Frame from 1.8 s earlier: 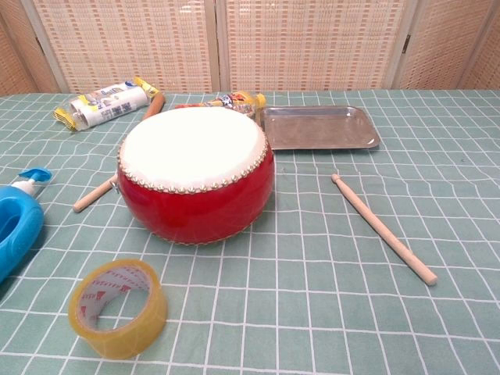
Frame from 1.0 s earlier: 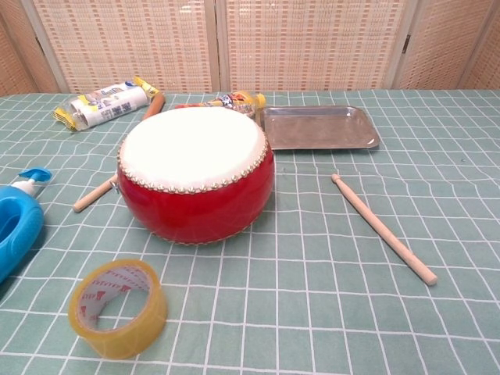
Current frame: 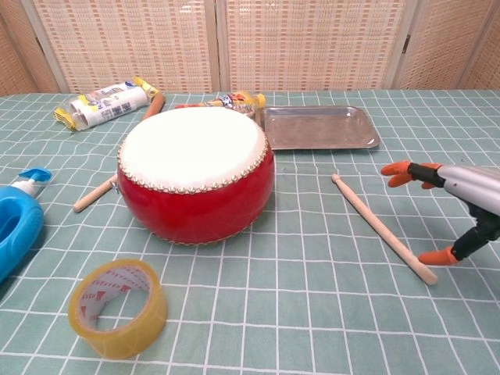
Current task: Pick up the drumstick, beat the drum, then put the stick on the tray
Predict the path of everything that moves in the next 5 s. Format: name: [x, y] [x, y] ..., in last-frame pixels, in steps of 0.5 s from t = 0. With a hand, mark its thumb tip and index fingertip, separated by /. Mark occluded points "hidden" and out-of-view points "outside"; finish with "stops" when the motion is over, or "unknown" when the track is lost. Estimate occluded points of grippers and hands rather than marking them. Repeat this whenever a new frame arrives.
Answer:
wooden drumstick: [383, 228] [380, 226] [380, 224] [380, 223] [375, 226] [365, 233] [360, 237] [360, 237] [359, 230] [373, 174] [392, 147]
five-fingered robot hand with orange fingertips: [420, 259]/[381, 171] [409, 259]/[377, 178] [396, 225]/[370, 183] [380, 191]/[359, 188] [365, 209]/[345, 204] [351, 235]/[330, 228] [348, 255]/[326, 235] [343, 257]/[328, 235] [339, 242]/[332, 230] [362, 172]/[360, 157] [391, 134]/[387, 126]

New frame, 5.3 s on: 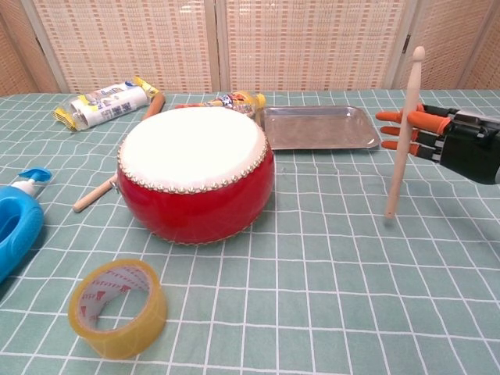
wooden drumstick: [404, 137] [396, 143] [408, 145] [426, 147] [431, 153] [423, 152] [399, 148] [381, 147] [389, 130] [367, 102] [287, 53]
five-fingered robot hand with orange fingertips: [409, 117]/[402, 116] [400, 130]/[393, 128] [404, 133]/[401, 130] [405, 134]/[409, 131] [391, 147]/[384, 149] [362, 163]/[364, 162] [347, 165]/[358, 168] [341, 157]/[360, 159] [350, 147]/[367, 146] [338, 123]/[349, 112] [274, 75]/[281, 67]

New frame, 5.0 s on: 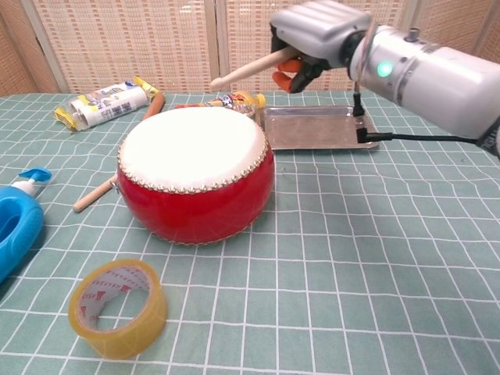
wooden drumstick: [287, 53] [262, 76] [263, 58] [281, 73] [273, 63] [274, 69] [283, 83] [284, 83] [280, 79] [274, 60] [278, 67]
five-fingered robot hand with orange fingertips: [274, 75]/[281, 67] [252, 97]/[257, 89] [250, 76]/[256, 70] [271, 90]/[277, 83] [261, 80]/[267, 73] [262, 84]/[269, 78] [272, 96]/[278, 89] [273, 97]/[279, 90] [267, 92]/[273, 86] [261, 75]/[268, 70] [265, 81]/[272, 76]

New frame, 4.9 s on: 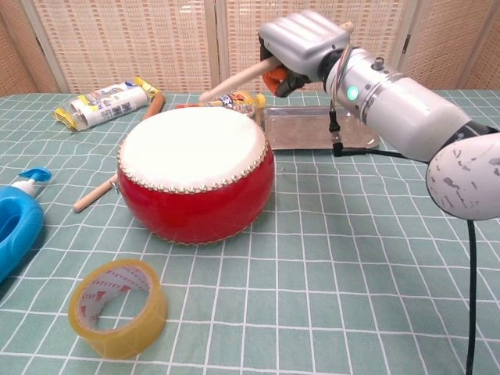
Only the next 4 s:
wooden drumstick: [277, 62] [284, 88] [276, 76] [291, 63] [349, 81] [332, 104] [292, 130] [285, 122] [287, 123]
five-fingered robot hand with orange fingertips: [263, 76]/[270, 71] [274, 102]/[280, 95] [262, 90]/[270, 85] [278, 77]/[286, 73] [337, 95]/[341, 90] [323, 114]/[325, 102] [317, 127]/[314, 108] [325, 97]/[319, 73] [437, 77]/[422, 34]

